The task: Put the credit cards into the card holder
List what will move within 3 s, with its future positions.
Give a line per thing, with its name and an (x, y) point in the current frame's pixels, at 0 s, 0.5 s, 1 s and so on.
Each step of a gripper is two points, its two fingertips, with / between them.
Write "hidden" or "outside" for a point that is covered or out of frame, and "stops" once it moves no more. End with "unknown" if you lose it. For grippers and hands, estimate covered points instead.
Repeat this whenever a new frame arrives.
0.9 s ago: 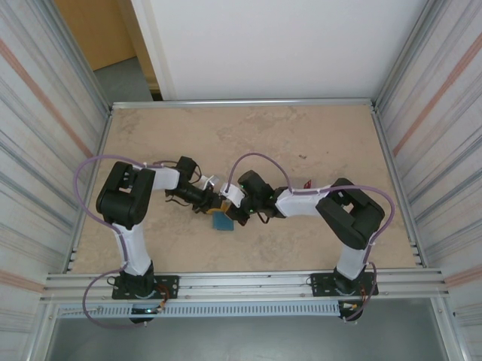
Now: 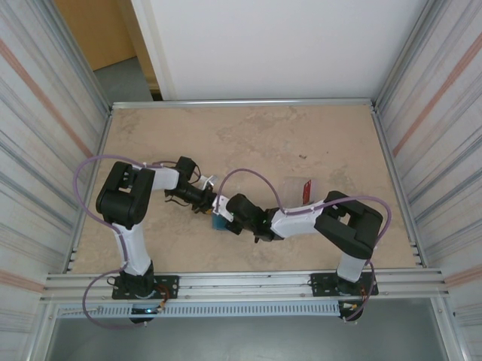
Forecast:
teal card holder: (223, 217) (225, 214) (229, 206) (234, 196) stops
robot's left gripper: (224, 211)/(225, 210) (224, 211)/(225, 210) (228, 201)/(229, 200) (222, 191)/(233, 186) (173, 169)/(192, 167) (156, 170)/(178, 175) (156, 167)/(180, 171)
robot's right gripper: (224, 213)/(224, 213) (224, 214)/(224, 214) (249, 190)/(256, 183) (292, 176)/(319, 170) (333, 163)/(360, 168) (336, 166)/(361, 172) (332, 157)/(357, 161)

